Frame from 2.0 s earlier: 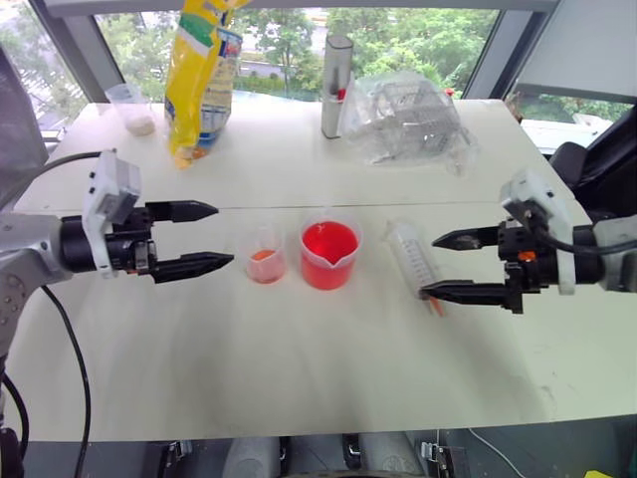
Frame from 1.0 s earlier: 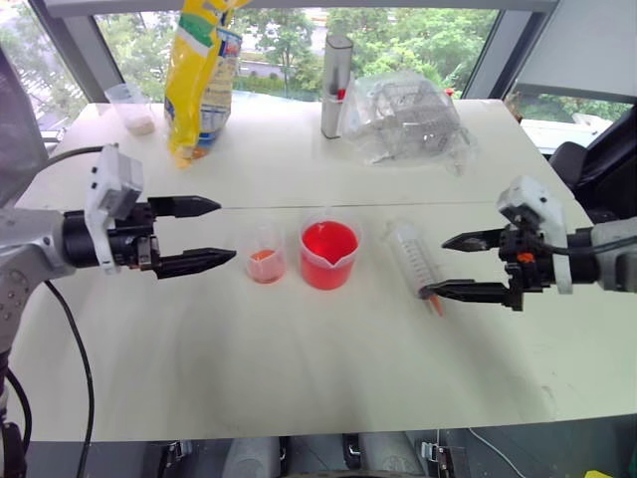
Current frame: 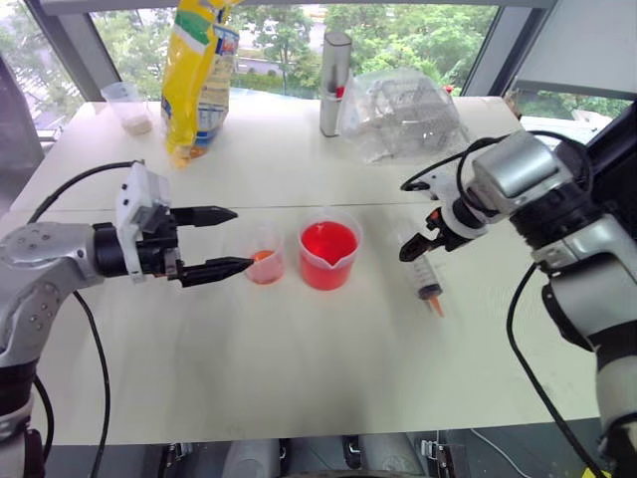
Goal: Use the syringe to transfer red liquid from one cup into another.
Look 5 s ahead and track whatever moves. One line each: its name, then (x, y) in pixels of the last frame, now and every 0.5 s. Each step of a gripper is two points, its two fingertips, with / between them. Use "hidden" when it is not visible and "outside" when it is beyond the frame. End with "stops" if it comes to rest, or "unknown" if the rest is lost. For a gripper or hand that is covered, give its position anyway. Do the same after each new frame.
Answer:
clear syringe with orange tip: (414, 262) (414, 262) (428, 231) (425, 189) (356, 183) (328, 188) (323, 198) stops
left gripper: (238, 215)/(255, 261) (240, 213)/(258, 259) (239, 202)/(257, 249) (240, 182)/(257, 228) (247, 144)/(260, 193) (270, 130)/(279, 180) (304, 126)/(313, 174) (315, 155)/(320, 165) (314, 154)/(320, 165) (318, 152)/(323, 162) (318, 147)/(324, 156)
right gripper: (426, 225)/(400, 259) (419, 233)/(394, 259) (424, 212)/(406, 226) (420, 173)/(400, 185) (354, 164)/(331, 182) (326, 173)/(303, 193) (321, 184)/(300, 205) (318, 188)/(297, 210) (317, 190)/(296, 211) stops

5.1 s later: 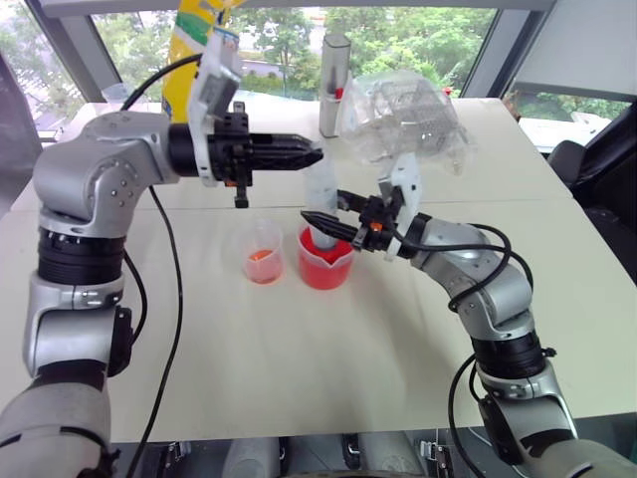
clear syringe with orange tip: (321, 198) (321, 193) (319, 188) (314, 181) (301, 144) (255, 143) (240, 174) (239, 181) (238, 184) (234, 191) (229, 193)
left gripper: (318, 145)/(324, 155) (317, 141)/(323, 151) (311, 133)/(319, 150) (276, 116)/(292, 163) (198, 92)/(223, 135) (163, 69)/(188, 109) (190, 79)/(214, 120) (220, 103)/(235, 130) (224, 118)/(228, 126) (218, 132)/(223, 140) (209, 129)/(218, 145)
right gripper: (320, 194)/(300, 213) (320, 191)/(300, 211) (319, 187)/(298, 208) (314, 179)/(293, 201) (301, 142)/(276, 166) (254, 142)/(229, 166) (237, 169)/(216, 192) (237, 176)/(217, 199) (237, 182)/(217, 204) (230, 183)/(210, 206) (225, 183)/(204, 206)

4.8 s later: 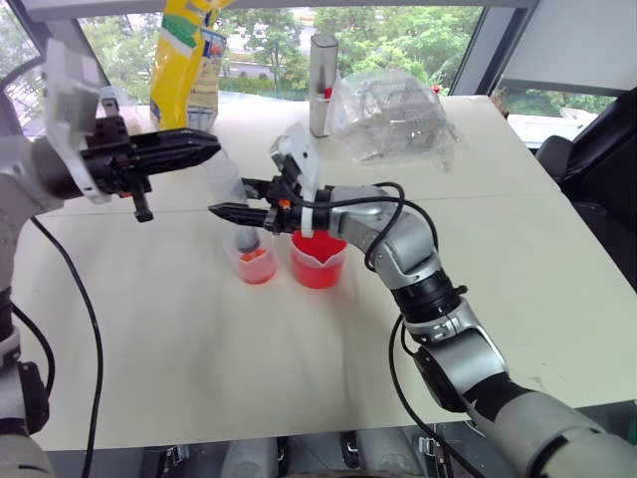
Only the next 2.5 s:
clear syringe with orange tip: (232, 194) (225, 192) (228, 173) (263, 92) (348, 101) (409, 228)
left gripper: (217, 139)/(221, 147) (196, 113)/(215, 141) (173, 100)/(202, 139) (164, 129)/(194, 167) (188, 162)/(215, 200) (221, 182)/(244, 223)
right gripper: (228, 184)/(207, 207) (222, 181)/(200, 205) (227, 159)/(204, 181) (265, 79)/(237, 92) (348, 84)/(322, 94) (406, 206)/(386, 218)

